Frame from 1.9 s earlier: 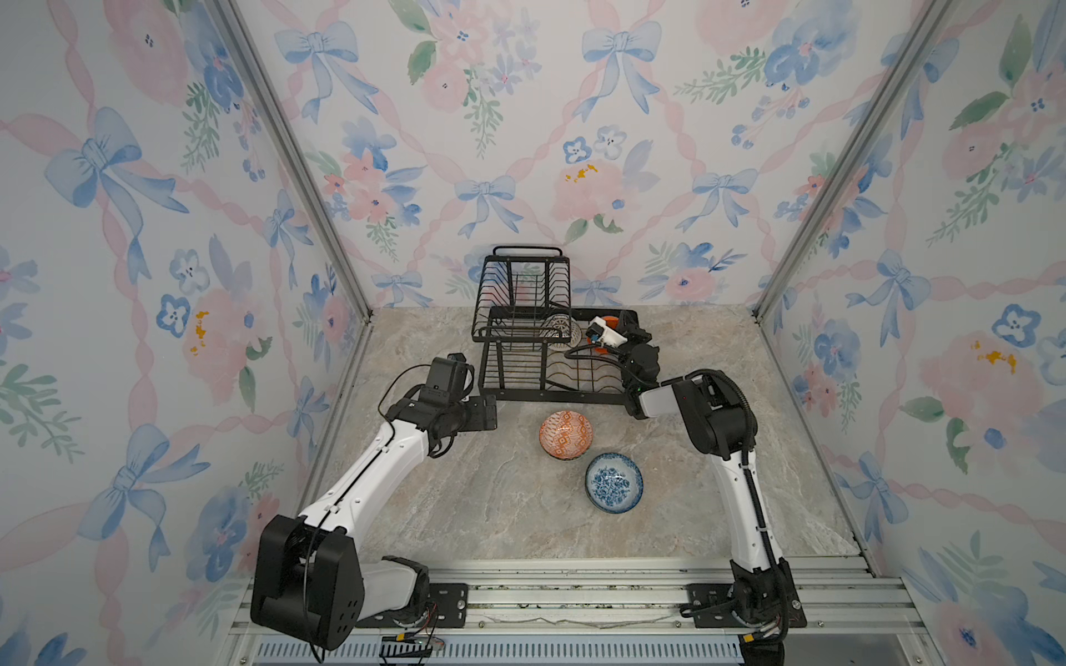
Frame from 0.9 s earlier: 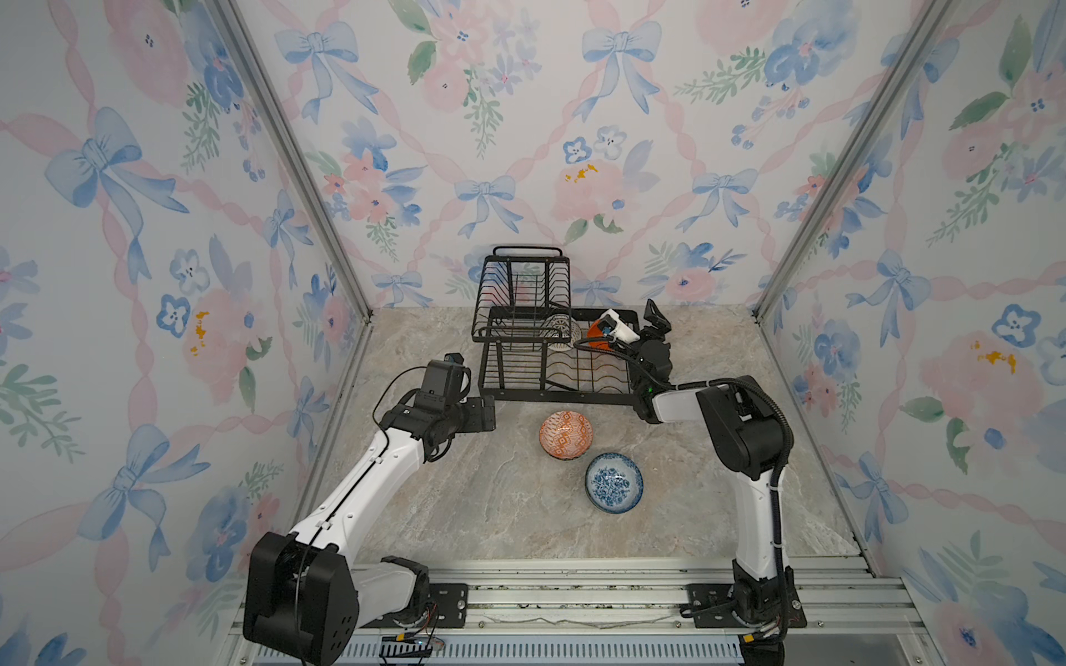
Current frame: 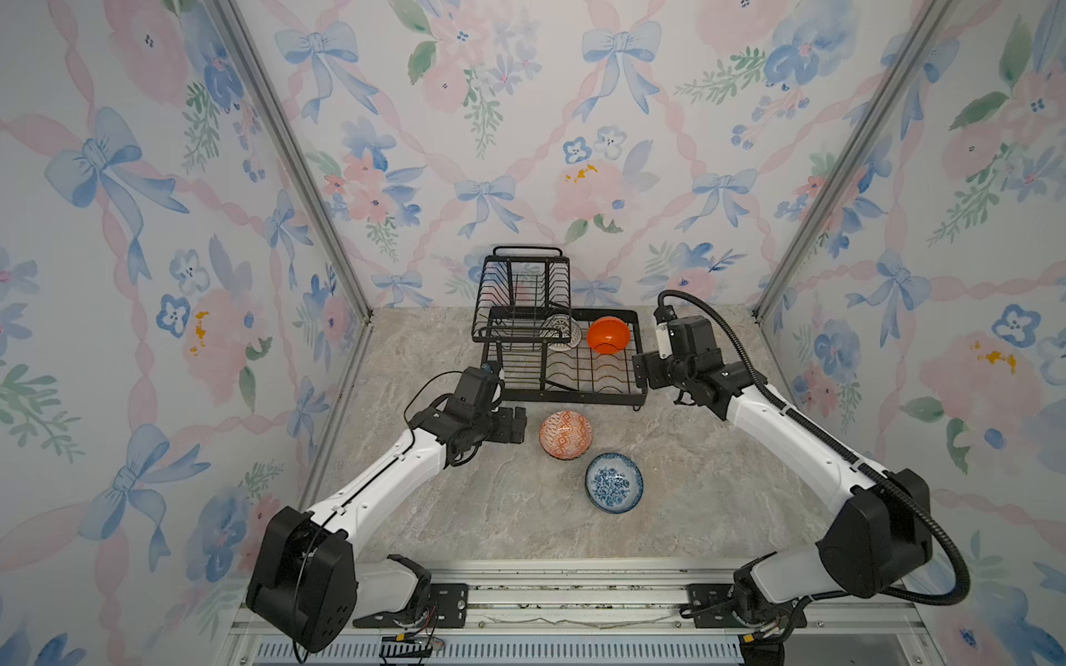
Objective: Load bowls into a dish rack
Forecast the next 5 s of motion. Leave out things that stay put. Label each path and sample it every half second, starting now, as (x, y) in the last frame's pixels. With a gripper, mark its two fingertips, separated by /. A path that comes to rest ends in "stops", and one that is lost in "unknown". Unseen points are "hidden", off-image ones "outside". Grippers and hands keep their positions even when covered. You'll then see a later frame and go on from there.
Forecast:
left gripper: (526, 411)/(523, 441) (542, 417)/(538, 446) (550, 420)/(545, 445) (558, 415)/(551, 435) (560, 416)/(553, 436) (560, 418)/(553, 438) (550, 421)/(543, 441) (535, 423)/(529, 443) stops
right gripper: (635, 356)/(638, 386) (632, 382)/(634, 412) (628, 388)/(631, 418) stops

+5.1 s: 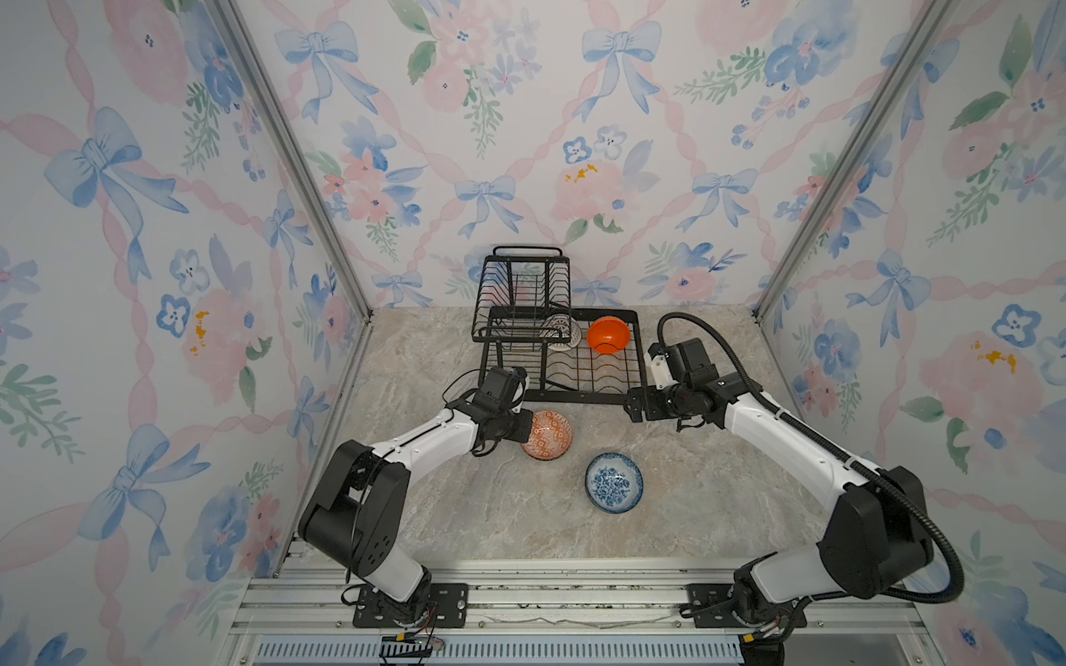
orange patterned bowl: (546, 435) (546, 433) (547, 433) (545, 431) (545, 433) (544, 434) (543, 434) (548, 426) (562, 404) (586, 384) (597, 381)
left gripper: (531, 421)/(526, 441) (533, 421)/(528, 441) (533, 421)/(528, 439) (531, 418)/(526, 438) (531, 418)/(526, 438) (531, 419)/(526, 439) (531, 420)/(526, 440) (535, 415)/(531, 435) (546, 398)/(541, 418) (570, 381)/(565, 403) (582, 377)/(577, 399)
right gripper: (625, 391)/(630, 420) (625, 391)/(630, 420) (625, 391)/(630, 420) (625, 391)/(630, 420) (625, 391)/(630, 420) (625, 391)/(630, 420) (625, 391)/(630, 420) (622, 388)/(628, 416) (614, 381)/(624, 406) (603, 376)/(614, 402) (608, 374)/(618, 399)

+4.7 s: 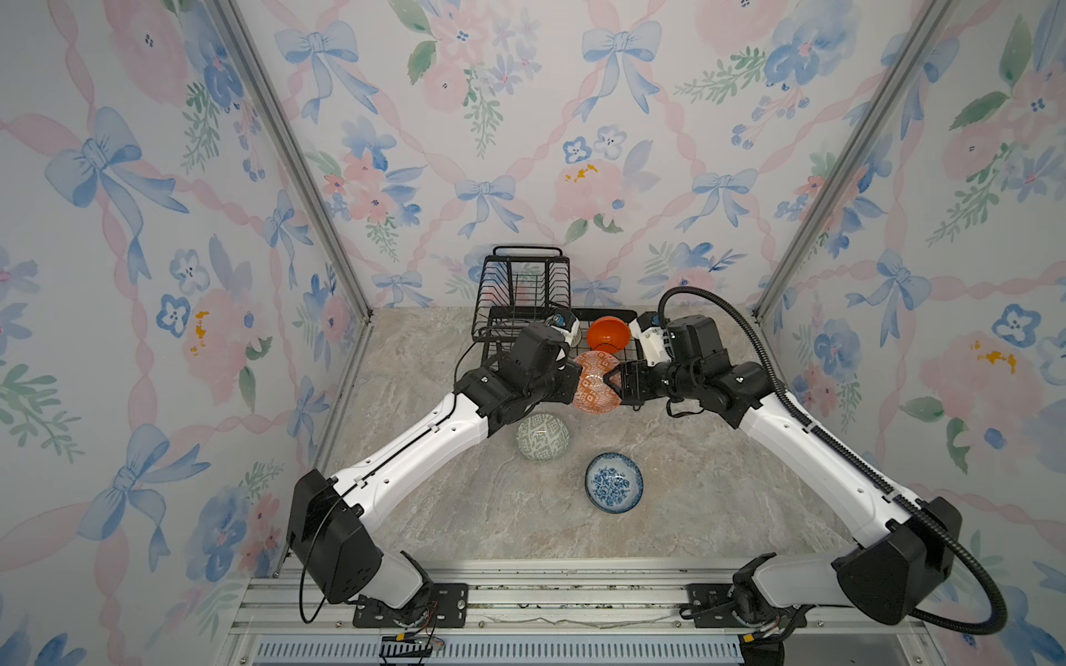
orange patterned bowl: (595, 381) (598, 381) (604, 369) (611, 349) (600, 355) (581, 359) (569, 360) (566, 354) (566, 348) stops
left gripper: (580, 378)/(575, 400) (585, 377)/(580, 398) (554, 371)/(550, 396) (499, 363)/(498, 392) (478, 374)/(479, 404) (479, 380)/(481, 409) (482, 384)/(484, 413) stops
right gripper: (605, 373)/(616, 401) (611, 375)/(619, 396) (618, 367)/(625, 382) (628, 351)/(633, 362) (610, 358)/(618, 355) (590, 362)/(598, 356) (577, 362)/(586, 355) (572, 357)/(582, 349) (571, 348)/(581, 341) stops

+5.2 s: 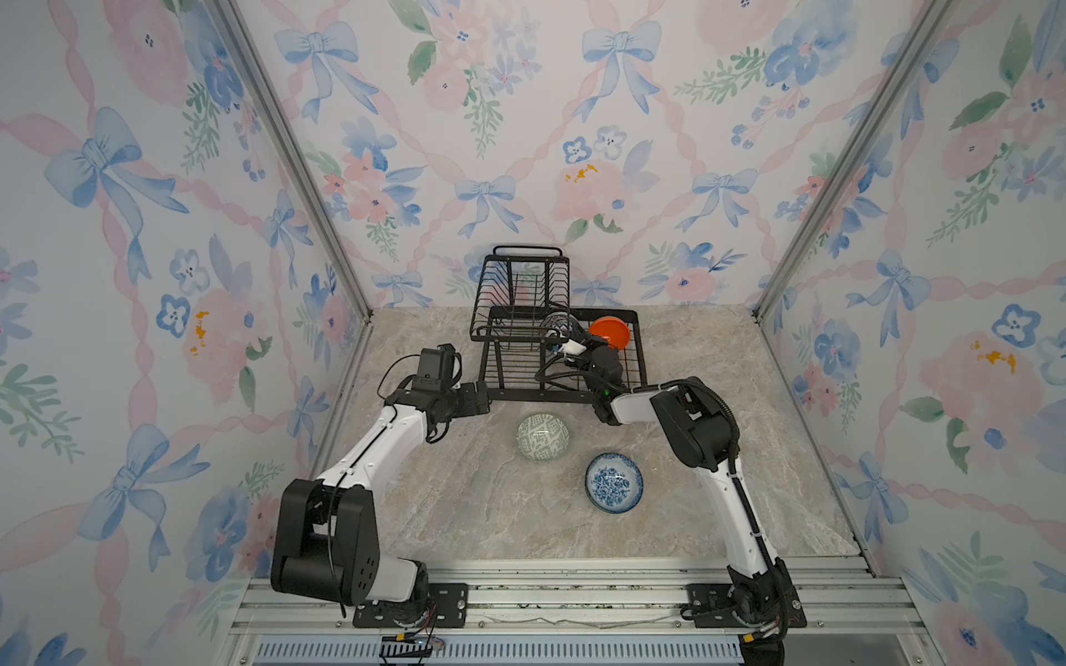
left gripper: (488, 385)/(490, 411) (488, 385)/(490, 411) (486, 385)/(488, 413) (486, 385)/(488, 413) (487, 385)/(489, 413) (491, 388)/(492, 416) (516, 403)/(513, 432) (565, 428)/(555, 460) (593, 451)/(581, 481) (600, 462)/(589, 487) (600, 463)/(590, 486)
right gripper: (566, 343)/(578, 336) (563, 343)/(580, 335) (560, 343)/(583, 330) (564, 339)/(592, 322) (577, 337)/(607, 319) (595, 334)/(626, 315) (620, 347)/(643, 342) (641, 390)/(645, 421) (671, 406)/(673, 438) stops

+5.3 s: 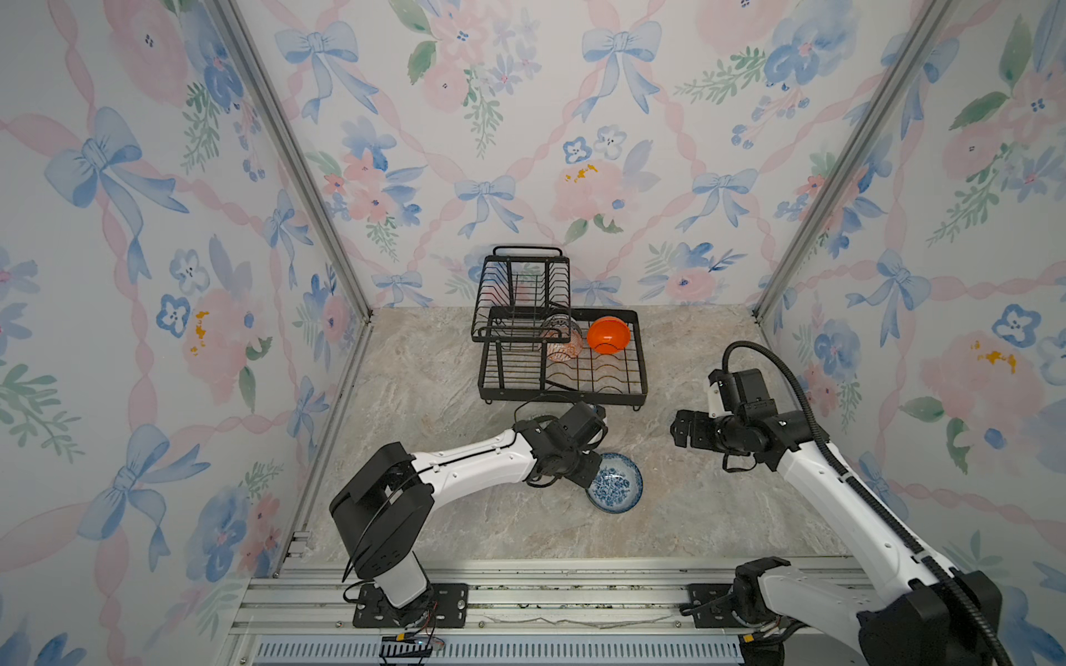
blue floral bowl: (613, 483) (613, 483) (609, 480) (605, 465) (602, 432) (606, 409) (610, 397) stops
left gripper: (601, 465)/(590, 486) (603, 465)/(591, 486) (600, 462)/(589, 484) (596, 451)/(584, 471) (591, 423)/(580, 444) (594, 402)/(584, 425) (598, 389)/(588, 413) (599, 385)/(589, 408) (598, 383)/(590, 407) (599, 380)/(591, 406) (602, 373)/(591, 405)
right gripper: (673, 413)/(675, 445) (673, 413)/(675, 445) (673, 413)/(675, 445) (673, 413)/(675, 445) (673, 401)/(673, 433) (651, 383)/(652, 414) (632, 373)/(634, 403) (626, 380)/(630, 402) (629, 385)/(634, 400) stops

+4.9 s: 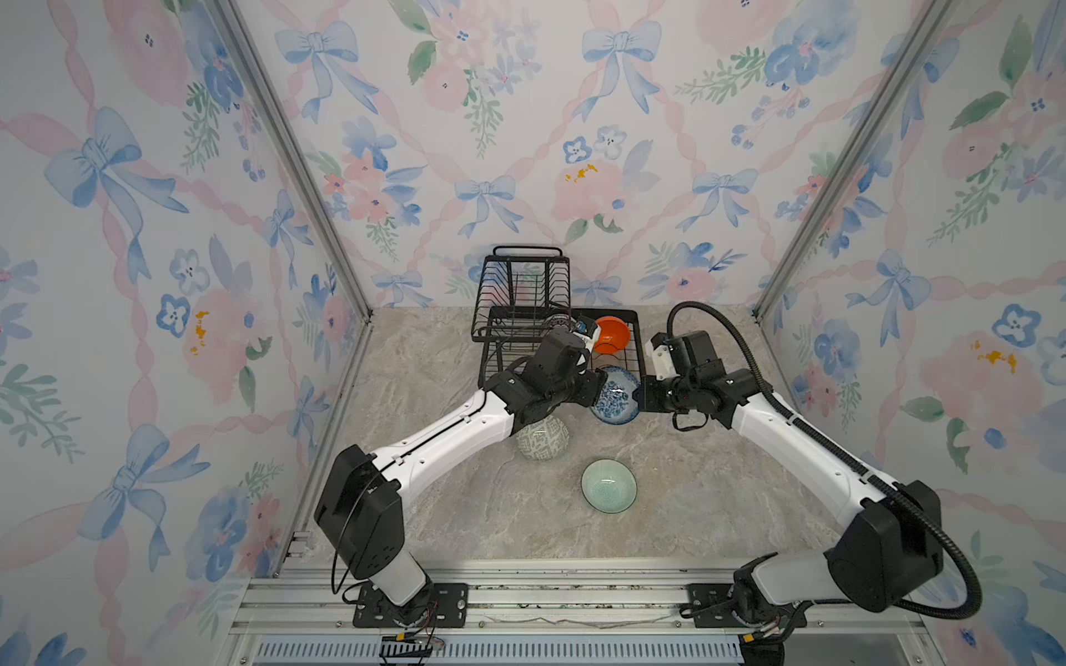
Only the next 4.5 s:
blue floral bowl: (615, 395) (620, 396) (633, 390) (628, 364) (618, 348) (607, 347) stops
left gripper: (606, 373)/(595, 405) (585, 373)/(576, 405) (528, 381)/(525, 413) (511, 394)/(510, 423) (500, 401)/(500, 430) stops
right gripper: (633, 390)/(636, 401) (638, 390)/(641, 403) (651, 383)/(655, 396) (644, 363)/(648, 374) (630, 351)/(637, 355) (614, 349)/(623, 344) stops

